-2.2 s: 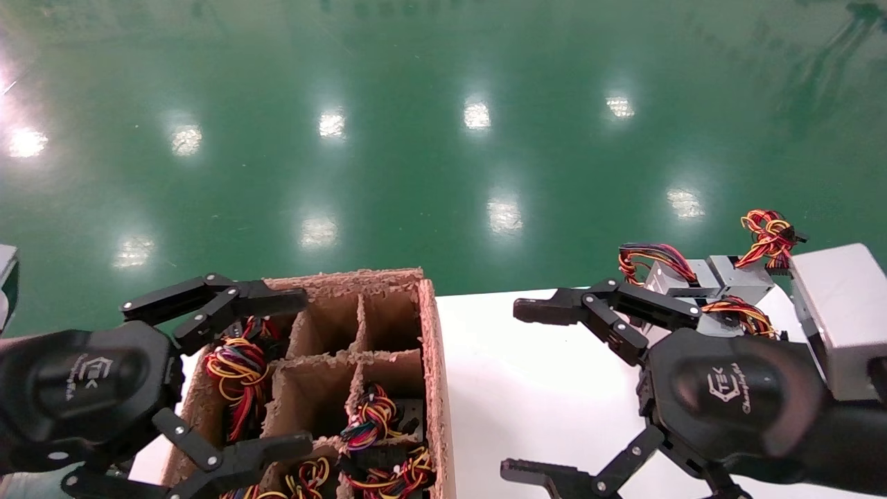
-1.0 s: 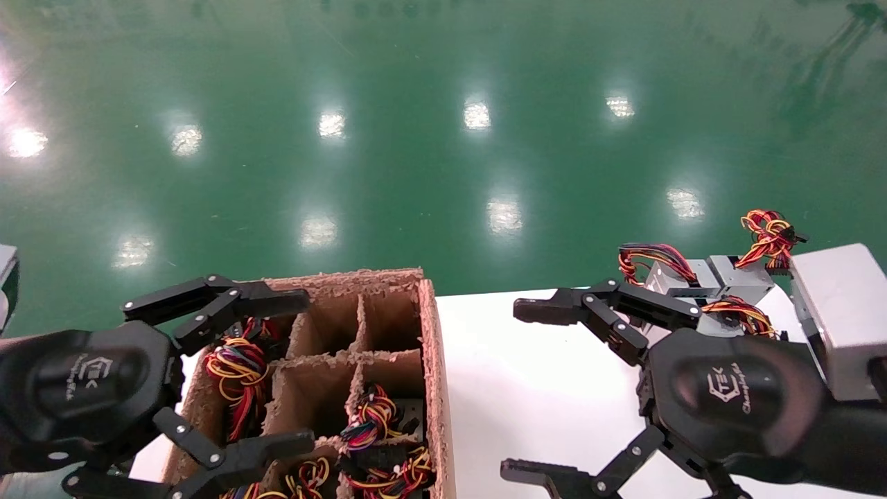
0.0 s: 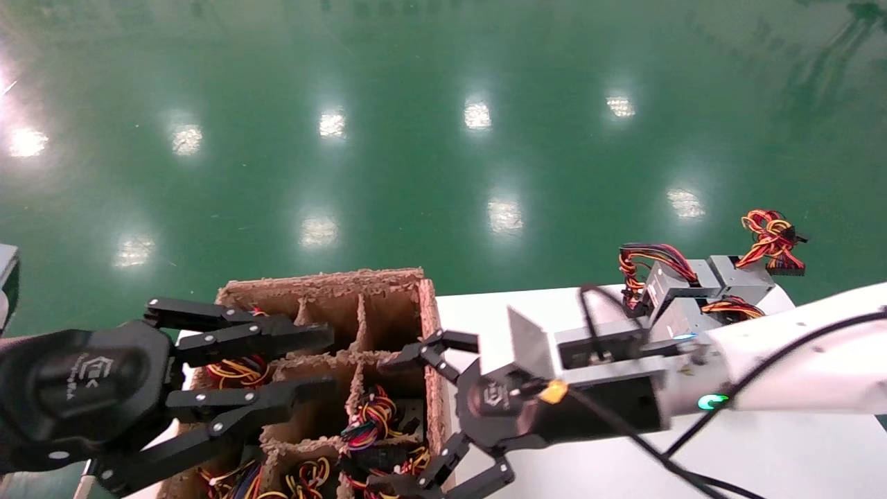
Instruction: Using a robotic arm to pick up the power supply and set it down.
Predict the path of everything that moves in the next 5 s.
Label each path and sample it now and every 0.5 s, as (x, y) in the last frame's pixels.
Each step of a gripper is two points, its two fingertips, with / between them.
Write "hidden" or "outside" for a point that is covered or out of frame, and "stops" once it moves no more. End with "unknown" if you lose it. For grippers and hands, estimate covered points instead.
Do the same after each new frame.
grey power supply with coloured cables: (392, 434) (392, 434) (392, 434) (392, 432) (393, 411) (402, 345) (443, 194) (769, 128) hidden (873, 408) (845, 361)
robot's left gripper: (275, 397)/(274, 345) (279, 376)/(279, 362) stops
robot's right gripper: (383, 471)/(391, 381) (362, 479)/(369, 399) (358, 452)/(364, 394) (353, 419)/(357, 393) (353, 383)/(357, 367) (363, 273)/(367, 258) (475, 56)/(483, 40) outside outside outside outside

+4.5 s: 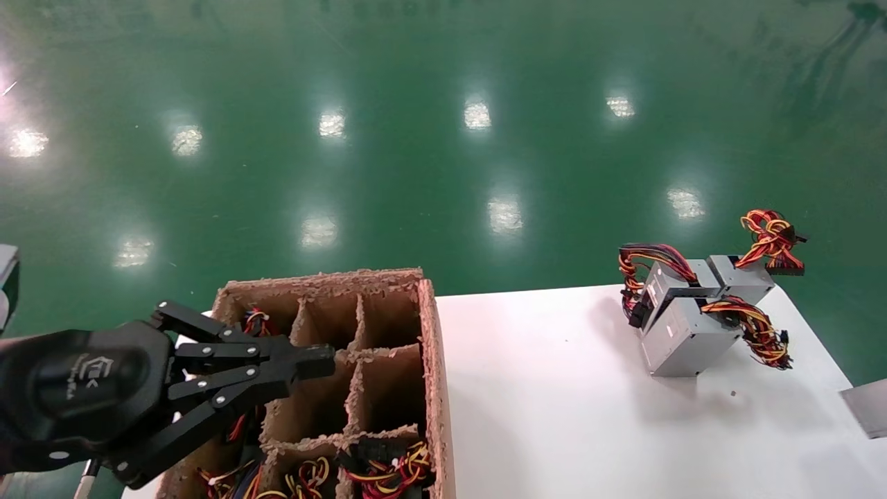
grey power supply with coloured cables: (873, 408) (845, 361) (821, 323) (811, 313) (803, 303) (800, 299) stops
robot's right gripper: outside outside outside (870, 246)/(884, 243) (850, 235)/(863, 232) (843, 238)/(857, 235) (849, 240)/(862, 238) (863, 237)/(883, 233) (830, 220)/(871, 211) (777, 178)/(835, 160) (691, 165)/(743, 141)

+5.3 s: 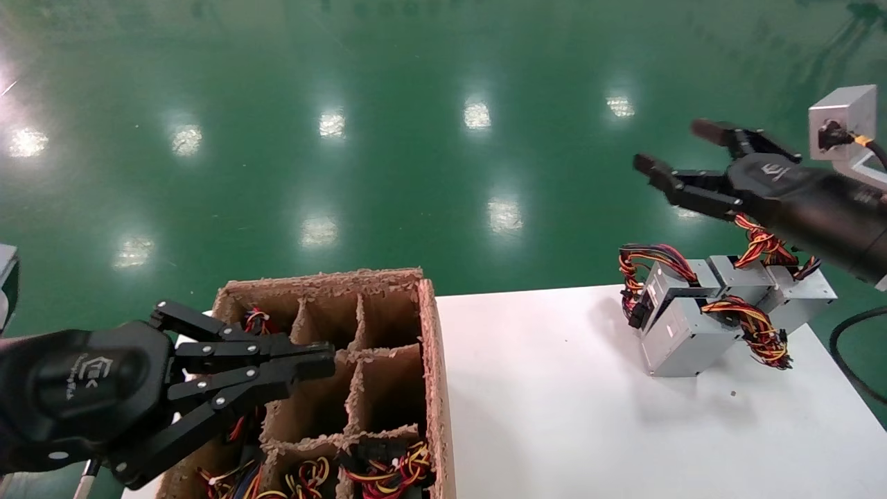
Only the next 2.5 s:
robot's left gripper: (279, 373)/(279, 366) (278, 385)/(277, 355) (269, 413)/(268, 333) (255, 437)/(256, 319) (251, 443)/(253, 316) (251, 443)/(253, 316)
robot's right gripper: (644, 169)/(691, 139) (577, 213)/(612, 165) (525, 350)/(544, 260) (512, 477)/(518, 349) (512, 458)/(521, 336) (513, 451)/(522, 331)

